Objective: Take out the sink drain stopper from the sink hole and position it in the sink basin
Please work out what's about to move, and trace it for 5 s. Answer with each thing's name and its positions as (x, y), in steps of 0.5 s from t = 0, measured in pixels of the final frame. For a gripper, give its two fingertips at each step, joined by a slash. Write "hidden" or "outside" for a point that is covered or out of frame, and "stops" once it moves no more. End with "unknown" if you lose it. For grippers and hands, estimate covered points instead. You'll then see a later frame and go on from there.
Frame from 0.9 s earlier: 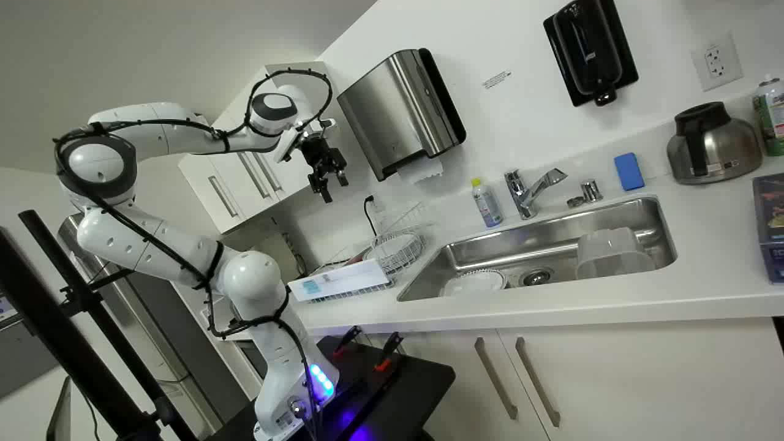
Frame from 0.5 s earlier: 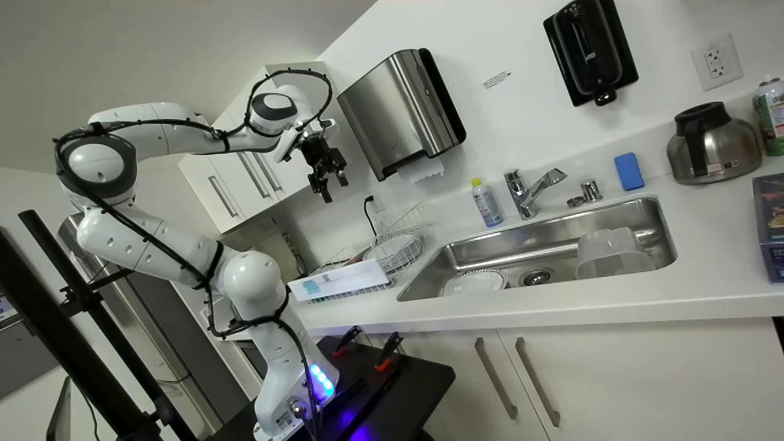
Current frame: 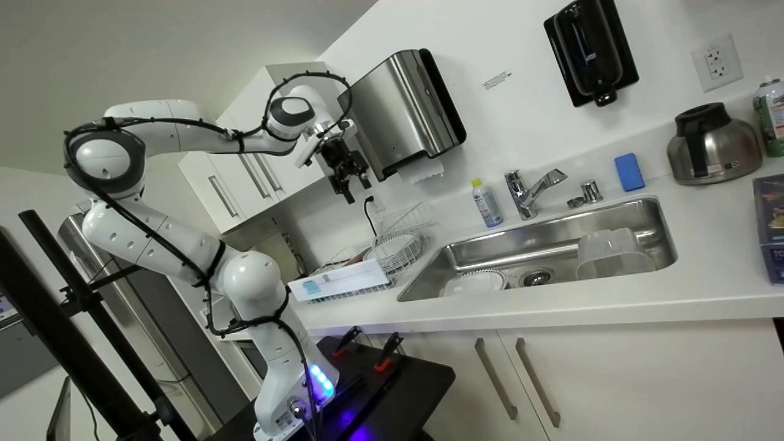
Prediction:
gripper: (369, 188)/(354, 202) (441, 201)/(424, 212) (460, 209)/(443, 220) (469, 226)/(452, 231) (506, 249)/(490, 247) (529, 255)/(514, 250) (536, 263)/(528, 260) (540, 274)/(533, 271) (542, 279)/(535, 276) stops

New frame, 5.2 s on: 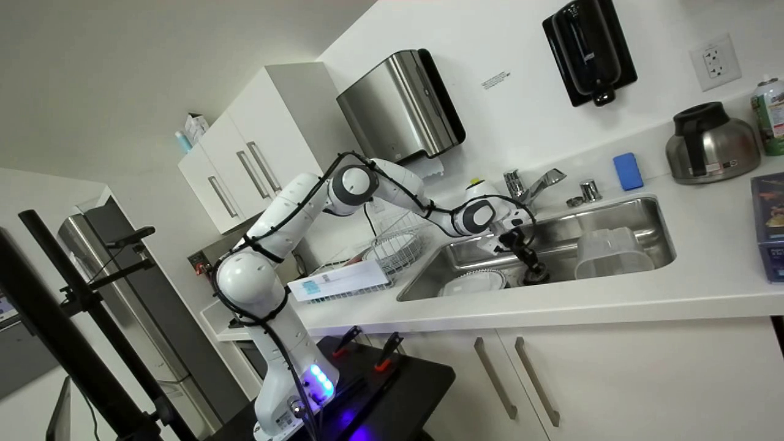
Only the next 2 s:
round metal sink drain stopper: (535, 273) (530, 267) (528, 278) (526, 284) (527, 289)
gripper: (539, 271)/(536, 270) (534, 265)/(532, 264) (530, 277)/(528, 277) (532, 286)/(532, 286) (537, 293)/(537, 295)

